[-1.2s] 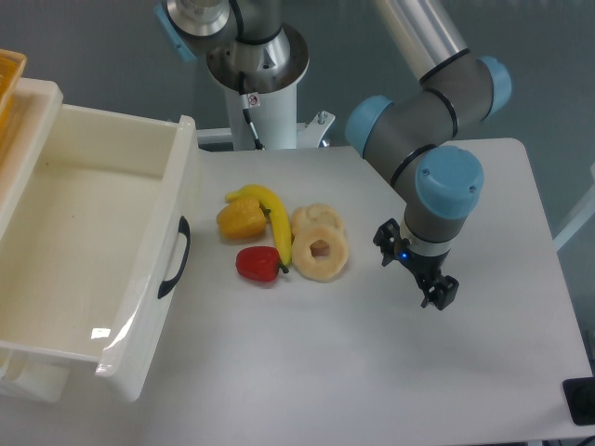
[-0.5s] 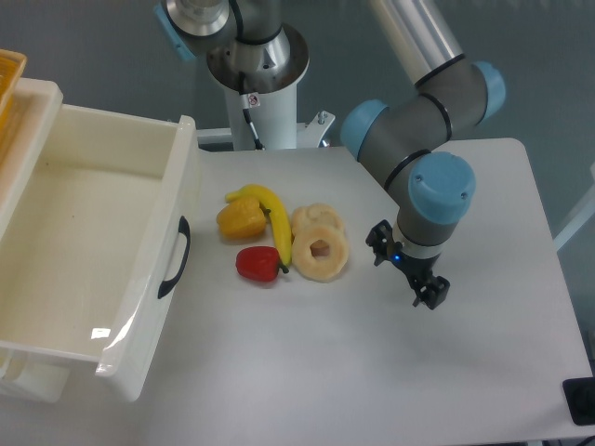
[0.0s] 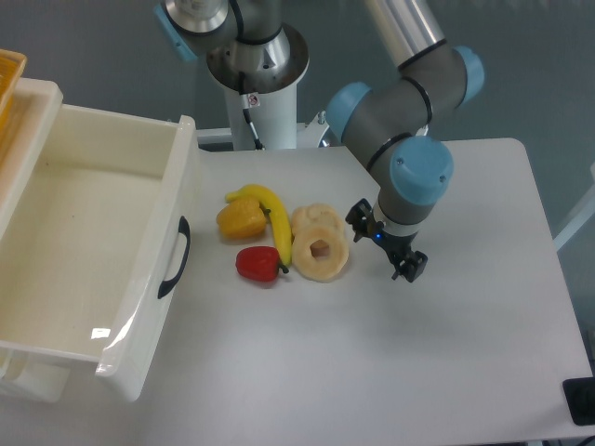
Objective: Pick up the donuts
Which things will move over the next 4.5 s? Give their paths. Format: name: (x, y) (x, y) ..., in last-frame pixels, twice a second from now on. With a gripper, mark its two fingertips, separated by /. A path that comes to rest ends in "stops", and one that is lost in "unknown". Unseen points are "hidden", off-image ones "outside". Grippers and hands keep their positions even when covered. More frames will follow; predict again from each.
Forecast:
pale ring donut: (320, 253) (320, 253) (320, 253) (320, 253) (320, 253) (320, 253) (323, 256) (330, 260) (345, 268) (359, 275)
gripper: (393, 272)/(359, 237) (379, 278)/(333, 256) (365, 282)/(321, 260) (366, 278)/(323, 256) (356, 278)/(317, 257) (357, 277)/(322, 258) (352, 275)/(326, 261) (340, 269)/(338, 268) (354, 271)/(354, 271) (382, 284)/(382, 284)

